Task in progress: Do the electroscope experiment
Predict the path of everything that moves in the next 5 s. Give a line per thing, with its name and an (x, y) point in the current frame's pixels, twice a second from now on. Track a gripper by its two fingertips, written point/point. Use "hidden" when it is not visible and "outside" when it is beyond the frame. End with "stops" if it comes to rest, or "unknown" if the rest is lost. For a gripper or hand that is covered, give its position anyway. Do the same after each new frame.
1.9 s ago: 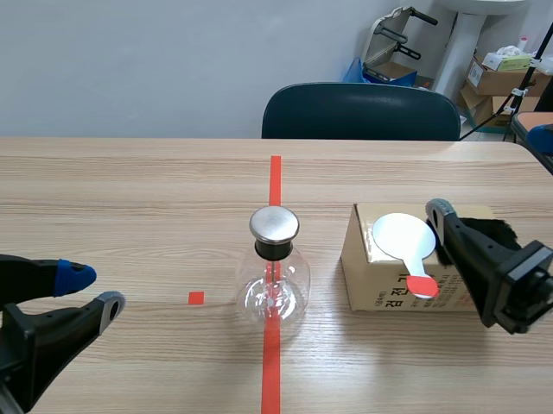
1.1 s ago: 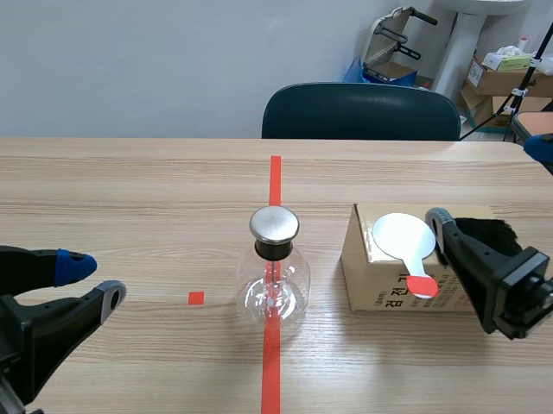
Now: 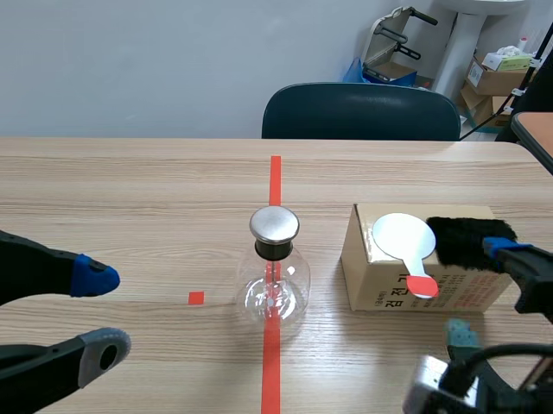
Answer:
robot's left gripper: (116, 283)/(125, 332) (124, 331)/(125, 395) (128, 313)/(145, 375) (126, 319)/(148, 382) (126, 318)/(148, 382) (125, 319)/(147, 381) (127, 308)/(150, 371) stops
robot's right gripper: (454, 332)/(490, 259) (429, 300)/(459, 232) (407, 298)/(433, 232) (411, 292)/(429, 245) (419, 270)/(419, 270) stops

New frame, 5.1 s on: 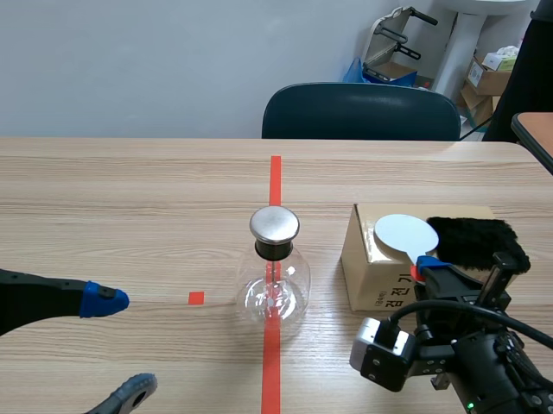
white paddle with red-taped handle: (410, 243) (410, 243) (408, 219) (405, 179) (389, 164) (382, 179) (380, 185) stops
robot's left gripper: (127, 308)/(150, 371) (126, 308)/(150, 371) (126, 308)/(150, 371) (126, 307)/(150, 370) (124, 273)/(148, 328) (120, 270)/(143, 319) (179, 287)/(179, 287) (197, 294)/(197, 294) (208, 300)/(208, 300) stops
robot's right gripper: (422, 270)/(422, 269) (422, 270)/(422, 269) (422, 270)/(422, 269) (419, 204)/(419, 203) (376, 194)/(376, 193) (381, 214)/(381, 213) (385, 214)/(385, 213) stops

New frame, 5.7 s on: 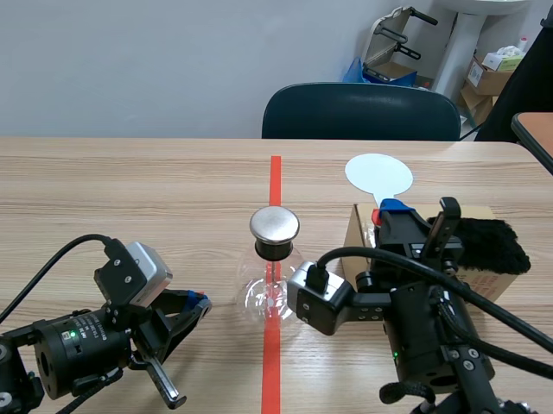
white paddle with red-taped handle: (380, 185) (380, 185) (380, 185) (380, 185) (380, 185) (365, 186) (350, 187) (335, 189) (291, 202) (283, 206) (336, 199)
robot's right gripper: (385, 214)/(386, 213) (385, 214)/(386, 213) (385, 214)/(386, 213) (385, 214)/(386, 213) (385, 214)/(386, 213) (385, 214)/(386, 213) (385, 214)/(386, 213) (346, 219)/(346, 218) (290, 237)/(291, 236) (287, 240)/(287, 239) (353, 229)/(353, 228)

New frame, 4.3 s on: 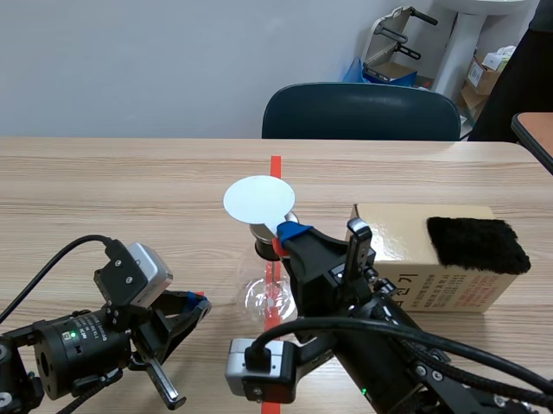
white paddle with red-taped handle: (264, 210) (310, 202) (376, 195) (357, 198) (290, 215) (274, 222) (315, 209) (378, 196) (387, 196) (394, 195) (394, 195)
robot's right gripper: (285, 240)/(285, 239) (323, 233)/(323, 232) (382, 226)/(383, 225) (365, 229)/(365, 228) (309, 245)/(309, 244) (295, 252)/(295, 251) (328, 238)/(328, 237) (396, 226)/(397, 225) stops

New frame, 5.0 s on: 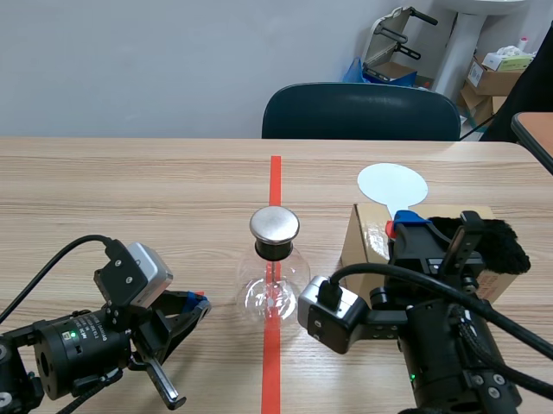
white paddle with red-taped handle: (394, 195) (394, 195) (386, 190) (481, 227) (496, 239) (492, 244) (493, 260) (482, 267) (483, 266) (514, 263) (498, 264)
robot's left gripper: (207, 304)/(207, 304) (207, 304)/(207, 304) (207, 304)/(207, 304) (200, 303)/(200, 303) (151, 313)/(169, 344) (111, 347)/(121, 394) stops
robot's right gripper: (399, 226)/(400, 225) (399, 226)/(400, 225) (395, 224)/(395, 223) (503, 269)/(503, 268) (527, 251)/(528, 250) (509, 278)/(510, 277) (507, 296)/(508, 295) (495, 306)/(496, 305) (498, 304)/(499, 304) (484, 300)/(484, 300) (468, 304)/(469, 303)

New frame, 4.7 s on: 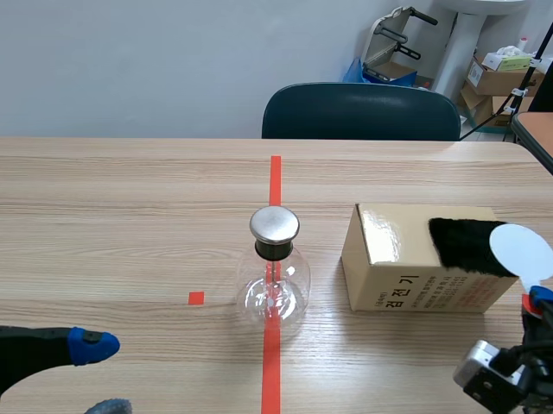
white paddle with red-taped handle: (527, 262) (478, 265) (458, 265) (483, 261) (494, 260) (498, 260) (490, 261) (472, 263) (455, 265) (455, 266) (474, 263)
robot's right gripper: (531, 300)/(532, 299) (532, 299)/(533, 298) (535, 299)/(536, 298) (531, 299)/(531, 298) (518, 298)/(519, 297) (512, 299)/(512, 298) (491, 300)/(492, 300) (482, 301)/(482, 300) (470, 303)/(471, 302) stops

